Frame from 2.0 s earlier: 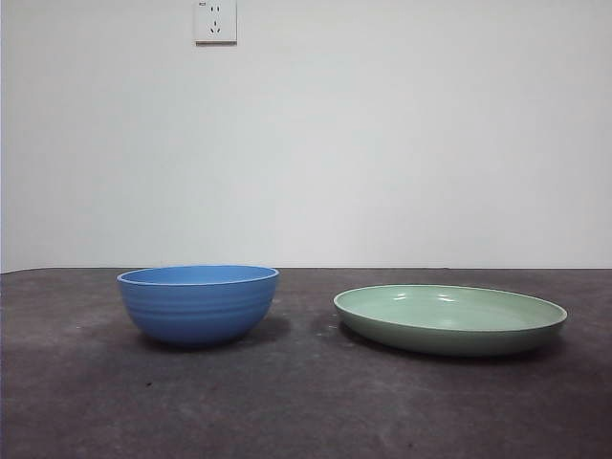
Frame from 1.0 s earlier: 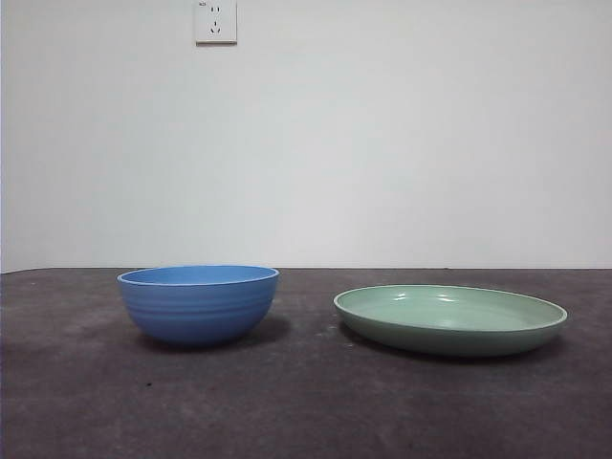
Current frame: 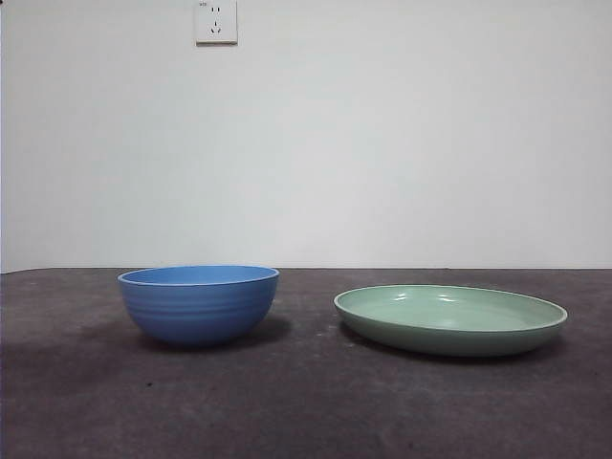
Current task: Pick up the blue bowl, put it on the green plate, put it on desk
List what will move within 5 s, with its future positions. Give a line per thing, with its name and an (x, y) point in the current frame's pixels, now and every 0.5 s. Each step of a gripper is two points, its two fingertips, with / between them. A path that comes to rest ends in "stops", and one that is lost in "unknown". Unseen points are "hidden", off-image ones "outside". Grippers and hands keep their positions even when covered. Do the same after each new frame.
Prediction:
blue bowl: (198, 305) (198, 305) (198, 305) (198, 305) (198, 305) (198, 305) (198, 305) (209, 286) (265, 200) (359, 194) (426, 259)
left gripper: outside outside outside (54, 114)/(116, 61) (102, 171)/(167, 144) (102, 256)/(165, 246) (118, 290)/(158, 284) (144, 271)/(153, 268) (200, 189)/(209, 185) (292, 185)/(301, 182) (357, 247)/(366, 245)

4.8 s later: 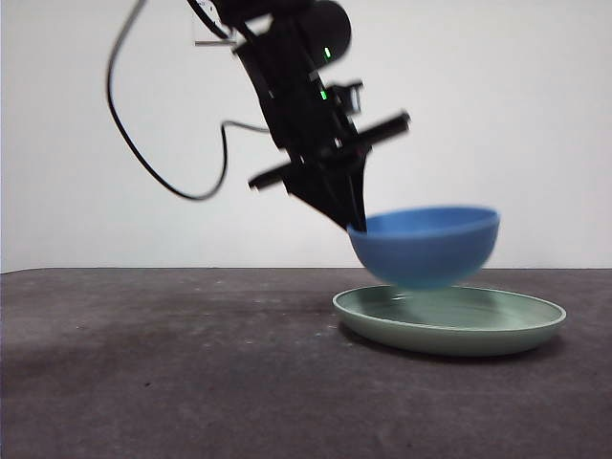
blue bowl: (424, 248) (430, 279) (434, 295) stops
left gripper: (355, 237)/(364, 234) (360, 265)/(368, 263) (352, 278)/(383, 272) (302, 140)/(345, 123) (171, 27)/(213, 3) (131, 44)/(172, 1) (125, 46)/(164, 0) stops
right gripper: outside outside outside outside outside outside outside outside outside (546, 240)/(598, 264) (526, 291)/(567, 306)

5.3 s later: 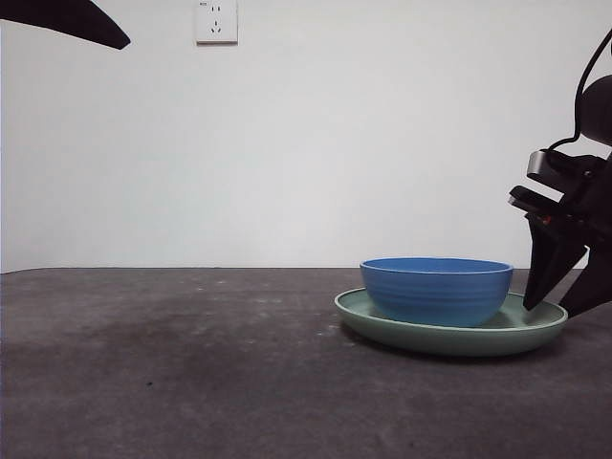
blue bowl: (437, 297) (440, 298) (432, 278) (407, 243) (360, 209) (290, 207) (272, 252) (268, 293) (268, 299) stops
green plate: (451, 321) (455, 323) (448, 303) (422, 269) (371, 236) (299, 236) (283, 280) (277, 321) stops
right gripper: (527, 308)/(560, 317) (539, 315)/(552, 315) (531, 290)/(543, 291) (506, 253)/(517, 255) (459, 225)/(470, 227) (395, 222)/(406, 224) (379, 265)/(390, 267) (373, 302)/(386, 307) (370, 291)/(394, 301) (388, 224)/(418, 240) (428, 92)/(458, 115)

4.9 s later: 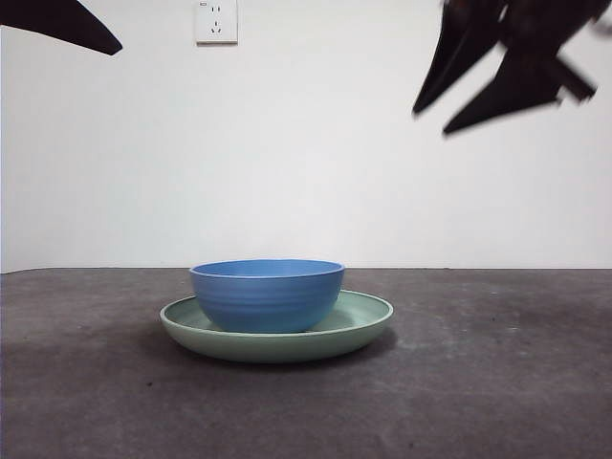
left gripper: (118, 51)/(156, 0) (118, 51)/(156, 0) (114, 53)/(153, 0) (113, 54)/(152, 0) (123, 27)/(134, 11) (124, 25)/(133, 12) (123, 22)/(132, 10) outside outside outside outside
right gripper: (415, 114)/(446, 133) (481, 7)/(507, 43) (550, 0)/(572, 46) (552, 0)/(573, 47) (553, 14)/(560, 27) stops

